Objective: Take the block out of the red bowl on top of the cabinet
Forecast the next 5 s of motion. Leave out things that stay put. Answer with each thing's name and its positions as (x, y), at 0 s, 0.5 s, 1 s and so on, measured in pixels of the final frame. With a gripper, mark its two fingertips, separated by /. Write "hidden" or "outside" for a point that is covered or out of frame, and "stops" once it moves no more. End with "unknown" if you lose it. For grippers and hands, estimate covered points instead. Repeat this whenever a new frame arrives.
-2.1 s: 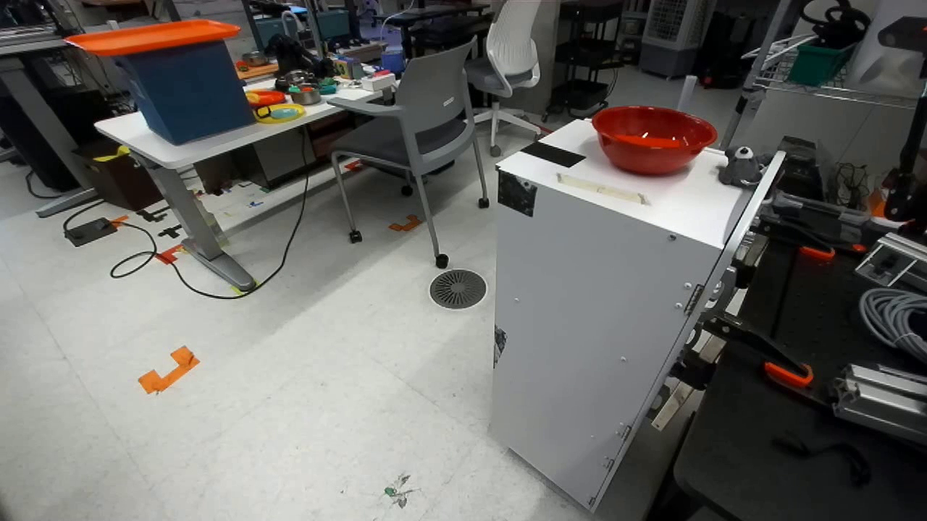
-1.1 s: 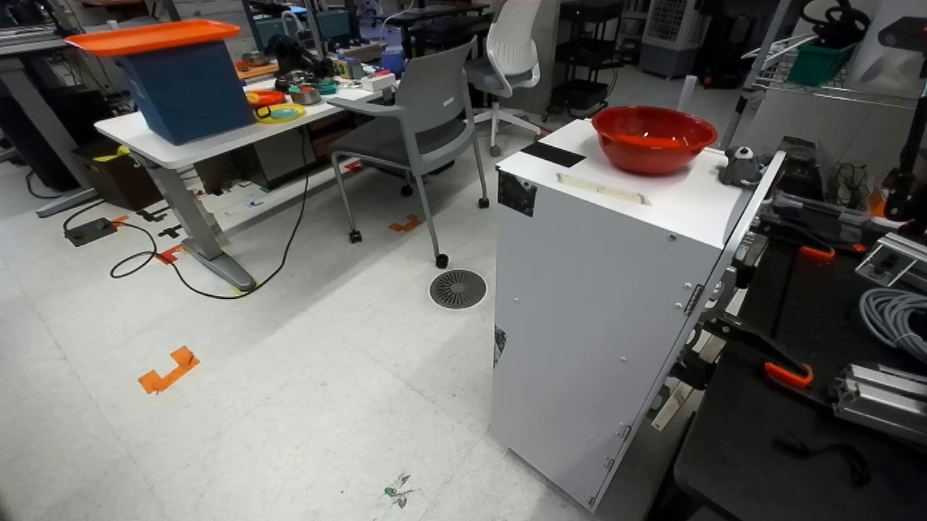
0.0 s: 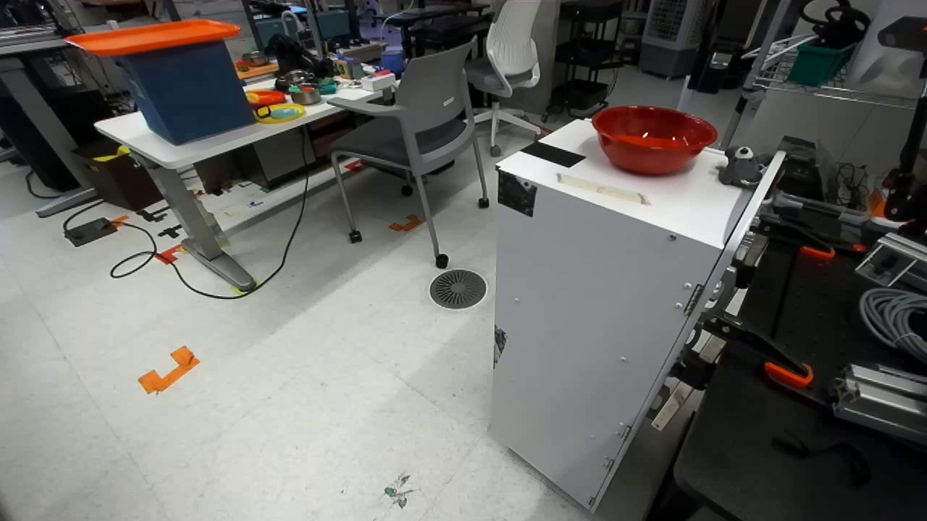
black robot gripper: (695, 84)/(730, 77) (693, 84)/(729, 77) (691, 85)/(727, 78) (689, 85)/(725, 78) (678, 75)/(714, 68) (668, 65)/(703, 59) (659, 58)/(694, 52) (656, 57)/(689, 50) (653, 62)/(686, 55) (651, 76)/(683, 68) (653, 89)/(684, 80)

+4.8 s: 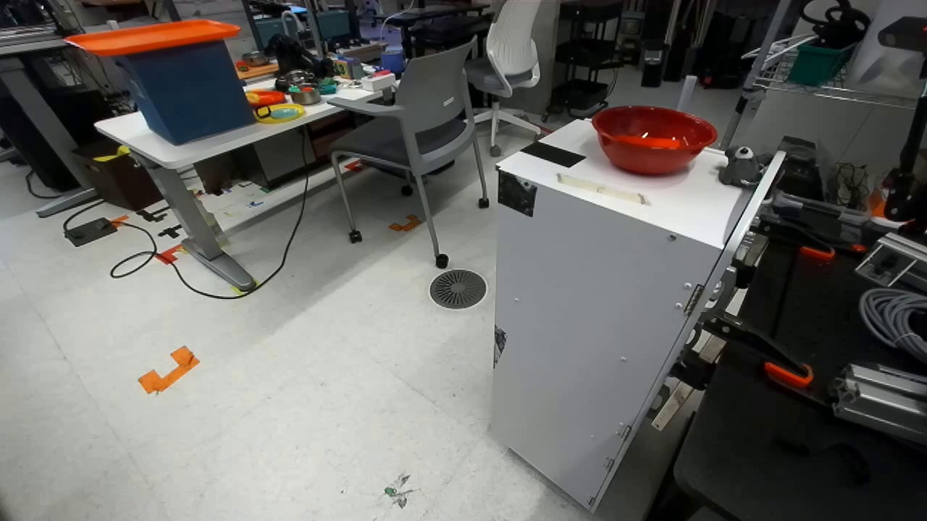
black robot gripper: (650, 85)/(682, 77) (657, 95)/(687, 86) (663, 106)/(690, 97) (653, 112)/(679, 105) (643, 117)/(669, 109) (637, 117)/(663, 110) (634, 118)/(660, 111) (631, 128)/(658, 117) (624, 144)/(648, 135) (622, 148)/(644, 139) (627, 148)/(634, 142)

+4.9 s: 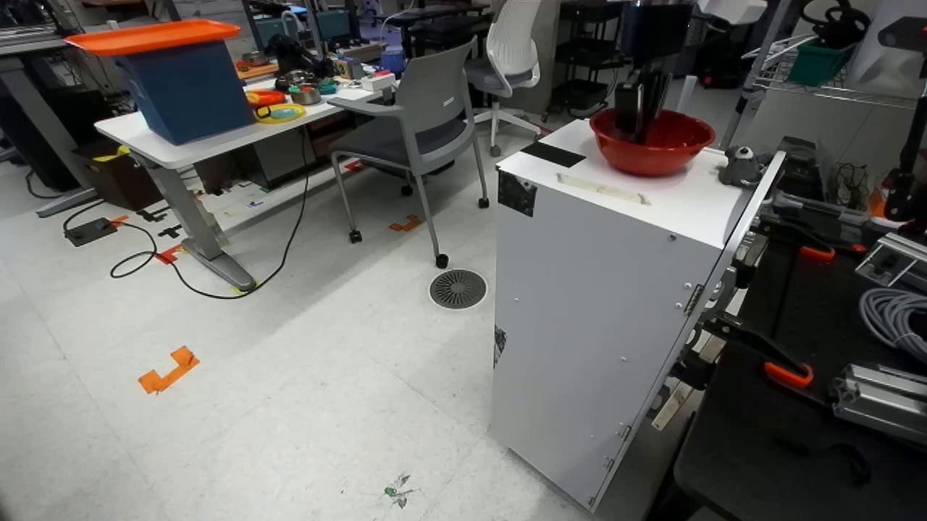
orange rectangular block: (643, 146) (643, 146) (643, 146) (652, 139) (666, 129) (683, 113) (698, 107) (708, 114) (720, 119) (736, 122) (756, 122)
black robot gripper: (627, 148)/(634, 142) (627, 148)/(634, 142) (627, 146)/(634, 140) (633, 141)/(641, 133) (646, 130)/(656, 122) (665, 113)/(674, 106) (680, 107)/(689, 99) (689, 114)/(699, 107) (702, 118)/(712, 110) (717, 120)/(728, 113) (735, 119)/(747, 113)

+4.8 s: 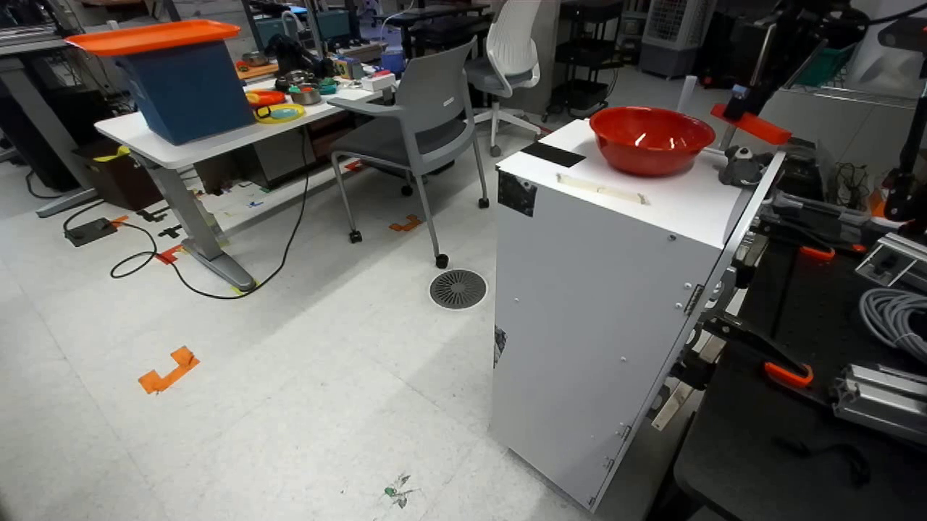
orange rectangular block: (750, 123) (763, 121) (776, 119) (783, 117) (787, 112) (784, 117) (773, 122) (756, 127) (744, 133) (737, 132) (730, 131)
black robot gripper: (730, 120)/(742, 114) (743, 118)/(755, 112) (755, 116)/(767, 110) (762, 114)/(775, 109) (766, 109)/(779, 105) (761, 116)/(775, 110) (750, 121)/(765, 116) (735, 126)/(750, 121) (722, 133)/(737, 127) (718, 132)/(732, 126) (712, 131)/(727, 126)

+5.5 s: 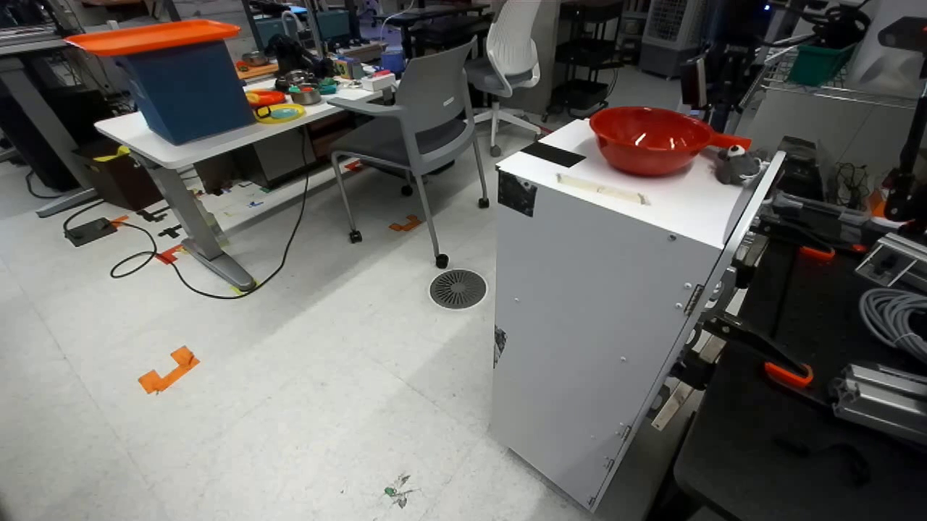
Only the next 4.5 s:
orange rectangular block: (716, 139) (707, 139) (707, 137) (704, 137) (700, 137) (694, 135) (691, 135) (689, 136) (689, 143) (690, 148)
red bowl: (650, 140) (649, 140) (649, 140) (647, 141) (645, 142) (642, 142) (642, 142) (639, 144) (635, 146) (630, 147)
black robot gripper: (700, 139)/(714, 133) (691, 139)/(705, 133) (690, 137)/(704, 132) (687, 137)/(702, 132) (682, 137)/(697, 131) (678, 135)/(691, 129) (674, 135)/(687, 129) (671, 136)/(685, 130) (664, 130)/(691, 125) (658, 125)/(697, 118)

